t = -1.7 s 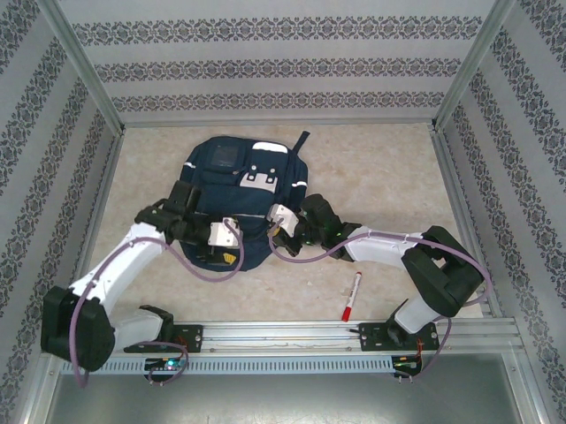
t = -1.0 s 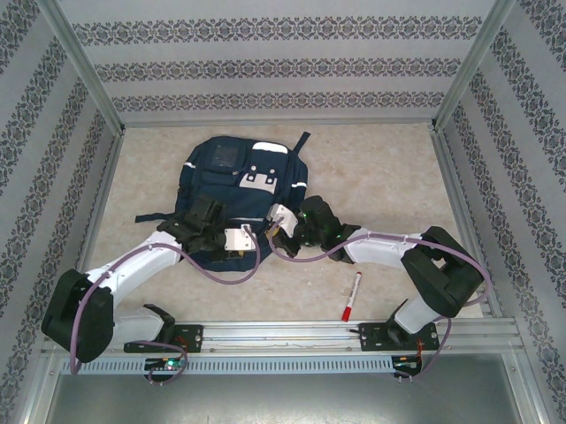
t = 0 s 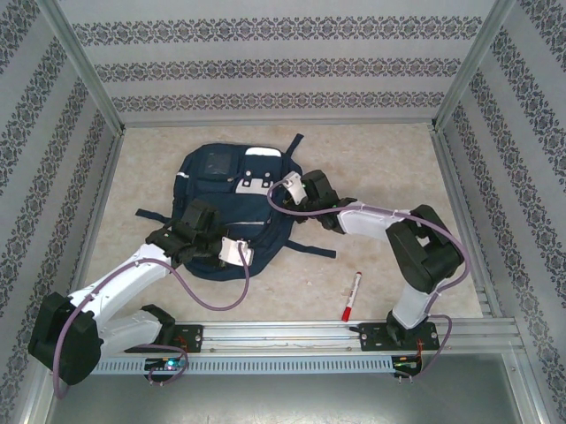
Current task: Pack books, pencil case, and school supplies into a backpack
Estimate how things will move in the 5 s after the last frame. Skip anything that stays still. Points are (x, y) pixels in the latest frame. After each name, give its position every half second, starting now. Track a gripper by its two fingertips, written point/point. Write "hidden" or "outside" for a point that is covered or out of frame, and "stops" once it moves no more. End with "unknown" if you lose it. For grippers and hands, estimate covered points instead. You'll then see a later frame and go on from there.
left gripper: (230, 261)/(233, 254) (233, 253)/(234, 245) (235, 244)/(236, 237) (234, 242)/(235, 236) (231, 243)/(232, 237) (230, 243)/(231, 237) (232, 240)/(234, 234) (239, 232)/(241, 228) (242, 237)/(246, 232) (247, 231)/(251, 227) (248, 235)/(252, 231)
right gripper: (286, 202)/(285, 197) (295, 201)/(294, 195) (304, 199)/(303, 193) (293, 218)/(292, 213) (283, 228)/(282, 223) (281, 227)/(279, 223) (279, 227)/(277, 222) (277, 231)/(274, 226) (268, 240)/(266, 234) (276, 225)/(275, 220) (276, 228)/(274, 222)

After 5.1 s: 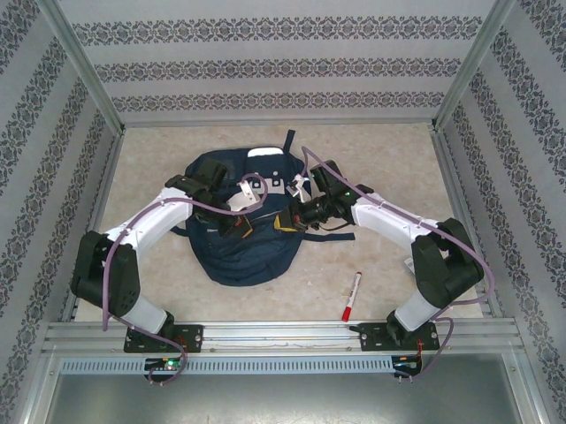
left gripper: (248, 236)/(252, 231) (250, 238)/(254, 233) (255, 238)/(258, 233) (260, 238)/(263, 233) (257, 238)/(261, 232) (266, 250)/(266, 243) (268, 244)/(269, 238) (270, 241)/(271, 235) (254, 241)/(255, 235) (234, 239)/(234, 234) (243, 246)/(243, 241)
right gripper: (276, 228)/(274, 223) (281, 236)/(278, 230) (285, 236)/(282, 230) (288, 236)/(286, 229) (293, 246)/(291, 241) (293, 239)/(292, 234) (292, 237)/(291, 231) (292, 236)/(291, 231) (291, 235)/(290, 230) (290, 235)/(288, 230) (283, 242)/(280, 236)

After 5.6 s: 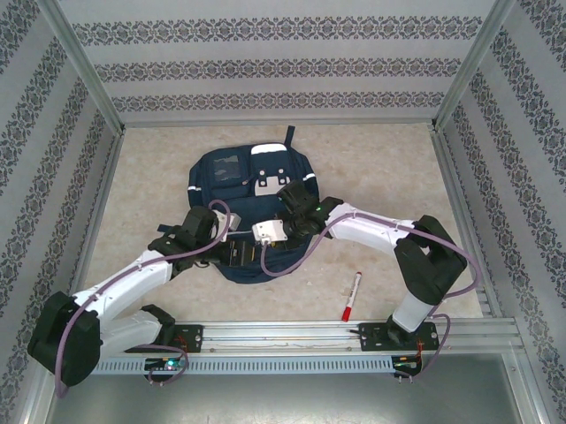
navy blue backpack: (254, 210) (254, 210) (254, 208) (254, 208) (257, 207) (266, 207) (274, 206) stops
left gripper: (254, 256)/(254, 251) (257, 254)/(257, 248) (255, 251)/(257, 245) (259, 248)/(260, 242) (258, 247)/(259, 241) (251, 243)/(252, 238) (244, 240)/(244, 235) (234, 233)/(234, 228) (240, 219)/(240, 212) (268, 241)/(269, 230) (276, 249)/(274, 231)
right gripper: (269, 246)/(267, 241) (272, 239)/(270, 234) (276, 233)/(274, 228) (277, 233)/(275, 228) (276, 235)/(275, 230) (270, 240)/(268, 235) (264, 245)/(262, 239) (266, 250)/(265, 242) (258, 252)/(268, 202) (336, 222)/(348, 216) (346, 268)/(373, 286)

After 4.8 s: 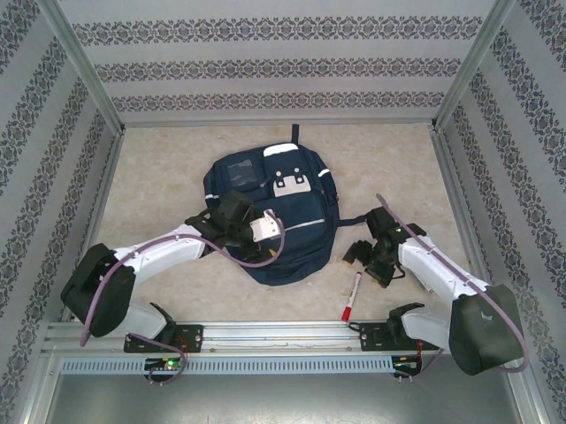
small clear plastic case: (420, 275) (420, 275) (420, 275) (420, 275) (420, 275) (420, 275) (420, 275) (418, 278) (412, 274) (369, 260) (315, 233)
left gripper: (275, 255)/(273, 231) (277, 238)/(276, 230) (278, 227)/(279, 221) (279, 216)/(281, 210) (280, 206)/(283, 200) (278, 211)/(281, 205) (276, 216)/(280, 209) (274, 220)/(277, 214) (273, 221)/(277, 215) (276, 216)/(279, 210) (278, 208)/(280, 203)
right gripper: (345, 259)/(378, 284) (346, 282)/(366, 290) (343, 269)/(353, 263) (338, 248)/(340, 229) (333, 227)/(326, 194) (393, 260)/(380, 215) (419, 281)/(420, 243) (420, 287)/(424, 267) (413, 281)/(414, 268) (375, 265)/(370, 253) (325, 238)/(317, 224)

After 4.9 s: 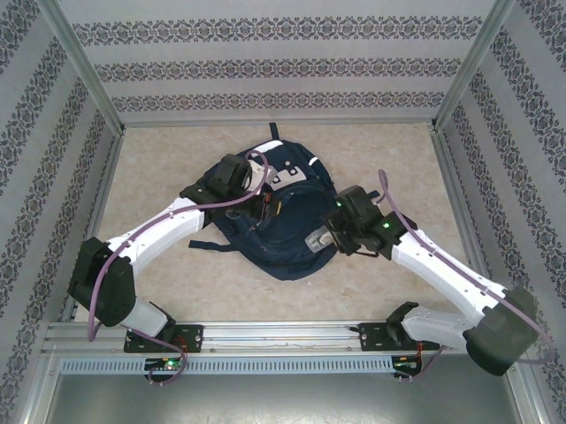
navy blue backpack: (273, 210) (276, 209) (276, 209) (276, 208) (273, 206) (270, 203) (269, 203) (268, 203) (258, 203) (240, 205) (237, 206)
small clear plastic case: (322, 237) (289, 217) (287, 212) (287, 212) hidden hidden hidden hidden hidden hidden hidden
left gripper: (279, 210)/(280, 205) (276, 199)/(276, 193) (277, 198)/(277, 192) (277, 199)/(277, 193) (278, 198)/(278, 192) (267, 197)/(266, 191) (250, 209)/(253, 201) (247, 224)/(254, 214) (246, 229)/(251, 222) stops
right gripper: (331, 241)/(324, 229) (302, 226)/(289, 205) (305, 233)/(296, 219) (299, 232)/(293, 223) (290, 224)/(284, 213) (300, 224)/(297, 212) (308, 232)/(309, 222) (291, 233)/(291, 224) (282, 223)/(282, 215) (268, 205)/(268, 198) (261, 232)/(260, 224)

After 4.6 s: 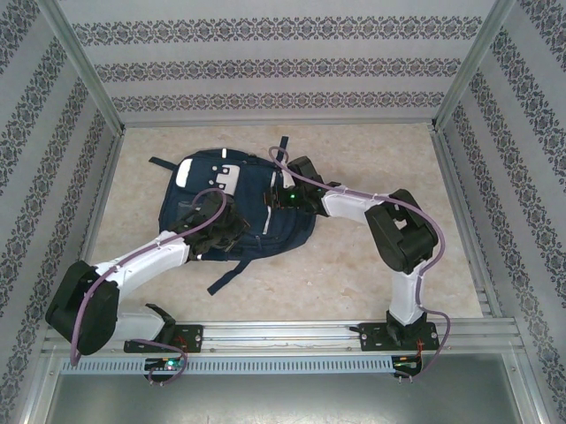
navy blue backpack: (236, 206) (238, 206) (236, 205) (234, 203) (232, 202) (246, 191) (251, 190) stops
left gripper: (243, 234)/(249, 227) (247, 231)/(252, 224) (244, 230)/(249, 223) (239, 229)/(244, 222) (234, 229)/(240, 222) (218, 214)/(232, 204) (208, 219)/(229, 202) (218, 237)/(236, 219) (222, 235)/(235, 222) (227, 229)/(234, 223) (228, 218)/(234, 212)
right gripper: (264, 201)/(264, 194) (261, 240)/(259, 232) (267, 243)/(265, 235) (275, 237)/(273, 229) (284, 231)/(281, 223) (271, 244)/(266, 236) (253, 246)/(250, 238) (249, 248)/(245, 241) (247, 248)/(244, 241) (253, 243)/(251, 236) (263, 237)/(260, 229)

